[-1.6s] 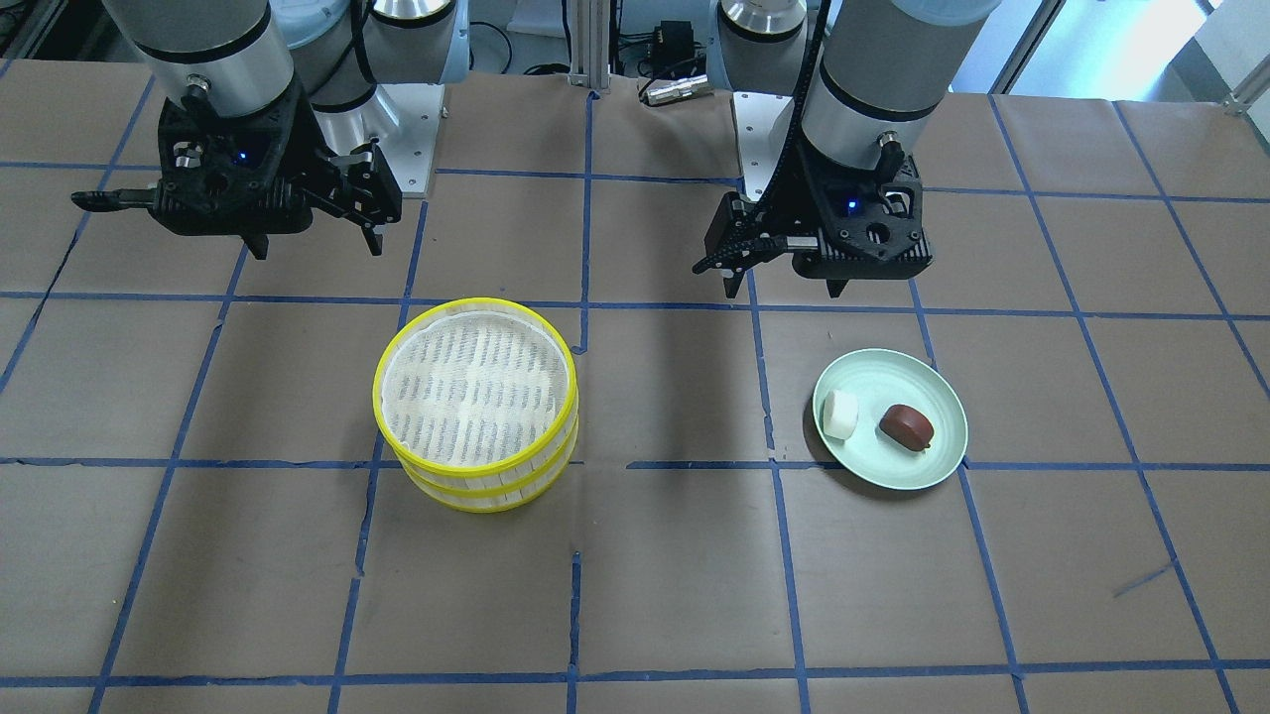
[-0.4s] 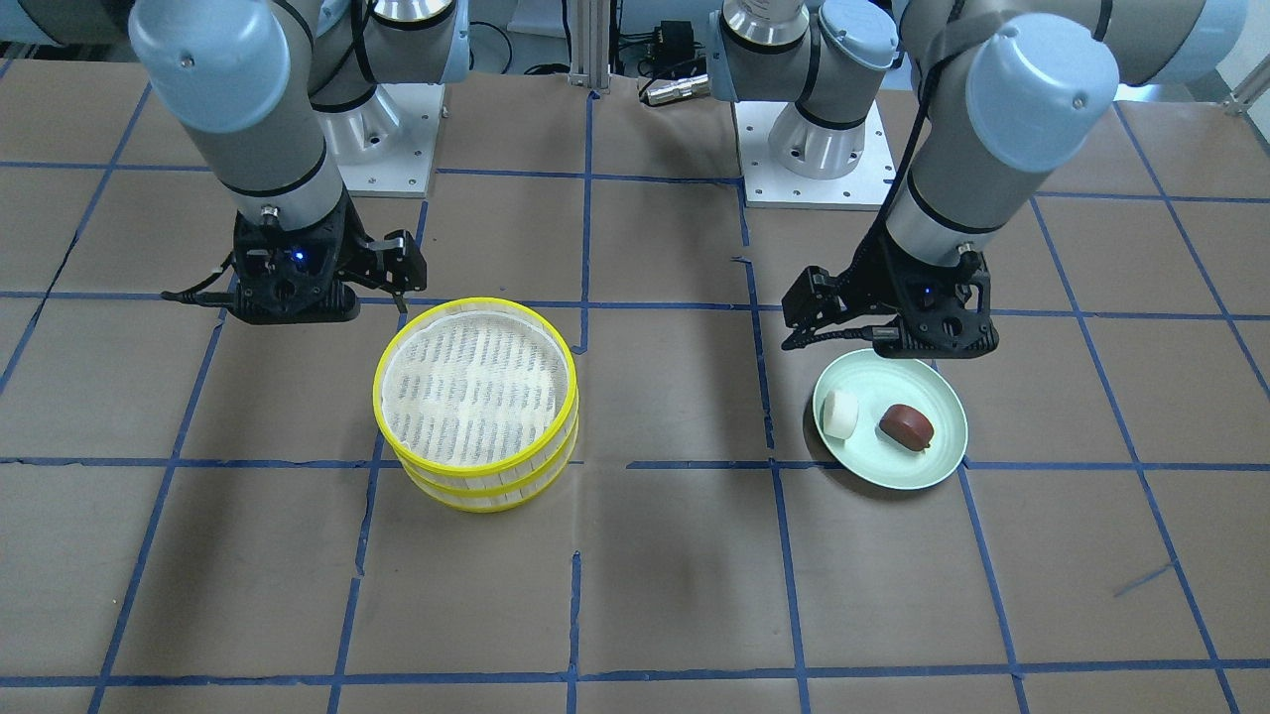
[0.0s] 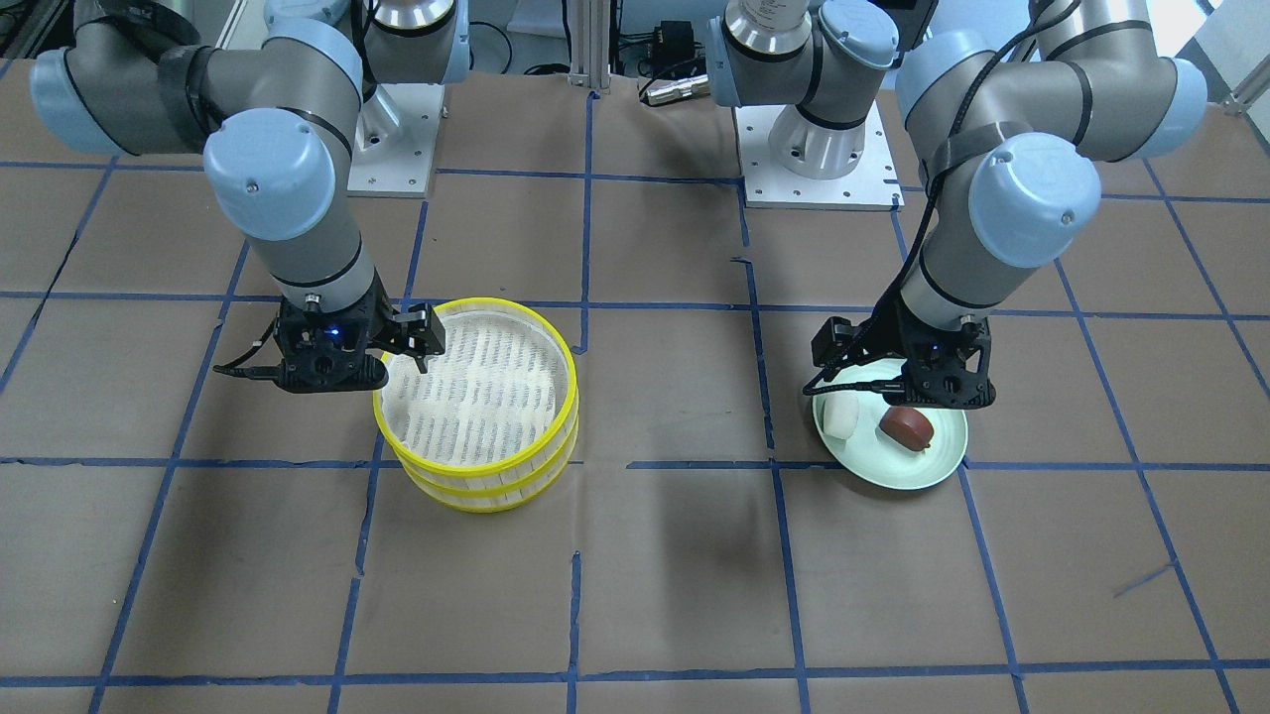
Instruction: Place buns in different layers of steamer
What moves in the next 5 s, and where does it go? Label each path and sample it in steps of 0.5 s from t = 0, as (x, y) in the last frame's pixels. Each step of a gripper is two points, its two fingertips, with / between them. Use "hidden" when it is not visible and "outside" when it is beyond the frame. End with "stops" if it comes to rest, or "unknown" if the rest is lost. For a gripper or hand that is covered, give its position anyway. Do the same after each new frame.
yellow-rimmed steamer layer: (476, 397) (479, 397) (477, 391) (464, 369) (442, 355) (413, 346) (383, 338) (358, 327) (336, 316) (342, 316) (366, 323)
robot's left gripper: (898, 376)/(826, 374) (887, 388)/(821, 385) (878, 396)/(819, 393) (867, 405)/(815, 402) (855, 405)/(818, 404) (856, 405)/(851, 404) (867, 400)/(865, 400) (717, 386)/(715, 386) (522, 385)/(520, 385) (514, 393)/(492, 396) (610, 406)/(550, 417)
robot's right gripper: (419, 364)/(338, 368) (421, 381)/(349, 385) (394, 386)/(381, 387) (379, 366)/(372, 366) (316, 346)/(308, 346) (292, 341)/(284, 341) (274, 332)/(266, 333) (244, 327)/(236, 327) (219, 308)/(210, 308) stops

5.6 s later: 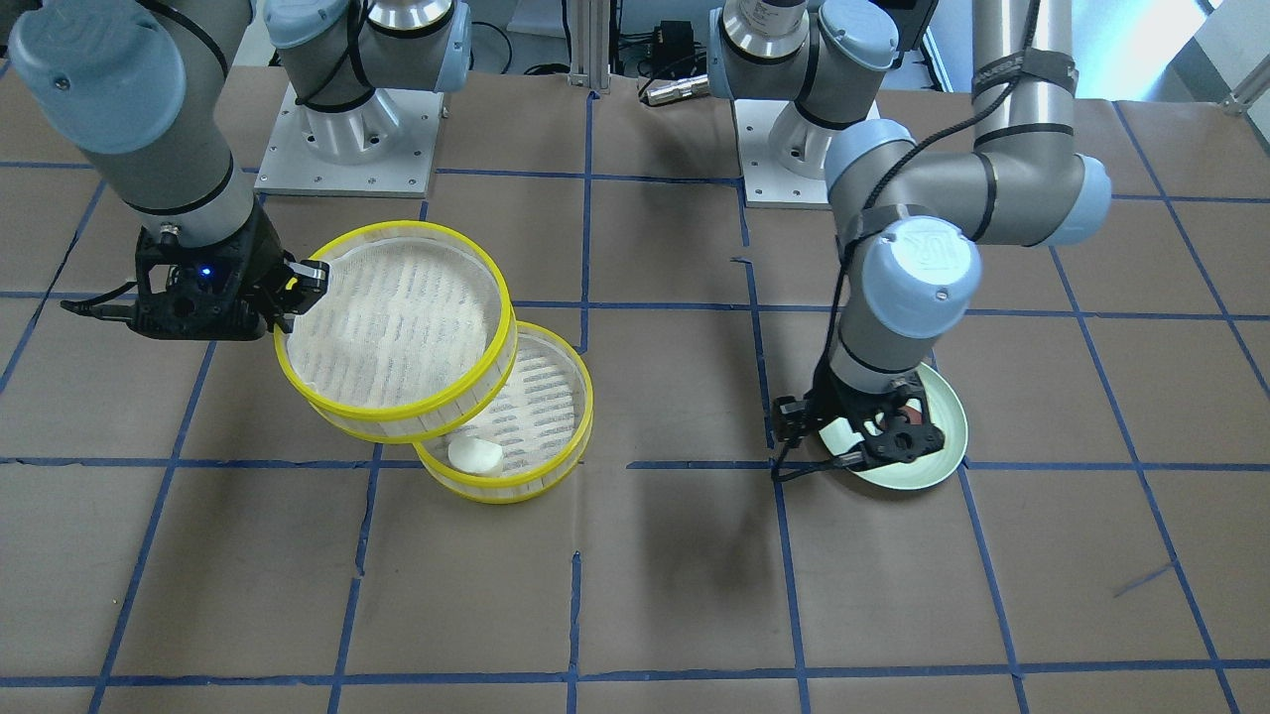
yellow-rimmed steamer layer: (395, 331) (427, 346) (459, 362) (479, 373) (481, 377) (485, 382) (488, 384) stops
brown bun: (907, 426) (910, 429) (913, 433) (917, 432) (923, 425) (926, 416) (927, 415) (927, 415) (926, 415) (925, 416) (800, 396)
robot's left gripper: (847, 425)/(791, 440) (934, 413)/(885, 427) (929, 416)/(886, 429) (909, 425)/(900, 428) (920, 421)/(916, 423) (927, 406)/(923, 408) (928, 405)/(924, 406) (928, 405)/(924, 407) (928, 405)/(924, 407) (927, 406)/(923, 407) (861, 402)/(857, 404)
robot's right gripper: (288, 324)/(280, 324) (346, 345)/(338, 345) (374, 356)/(367, 356) (382, 362)/(375, 362) (383, 366)/(377, 366) (387, 374)/(380, 374) (390, 380)/(383, 380) (393, 381)/(386, 381) (395, 383)/(388, 383) (417, 382)/(383, 382) (395, 351)/(305, 350)

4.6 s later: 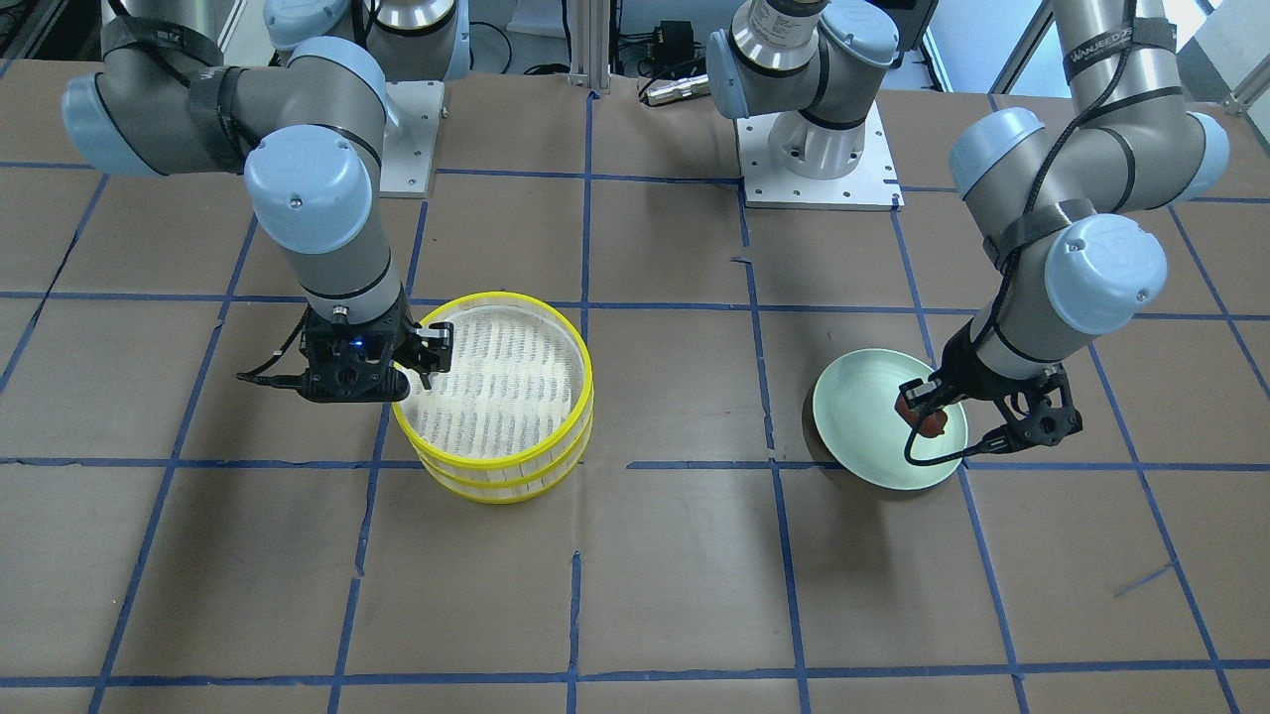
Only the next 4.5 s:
brown bun: (925, 416) (763, 390) (632, 369) (585, 364) (537, 358) (507, 354) (504, 350) stops
robot's left gripper: (924, 407)/(920, 408) (821, 395)/(817, 397) (600, 352)/(595, 353) (502, 356)/(488, 359) (534, 348)/(468, 361) (588, 345)/(515, 362) (742, 300)/(659, 306) (867, 262)/(781, 260) stops
robot's right gripper: (421, 380)/(374, 381) (373, 337)/(281, 335) (336, 306)/(238, 301) (337, 303)/(239, 297) (339, 296)/(240, 290) (333, 287)/(232, 282) (331, 269)/(227, 264) (354, 262)/(250, 256) stops

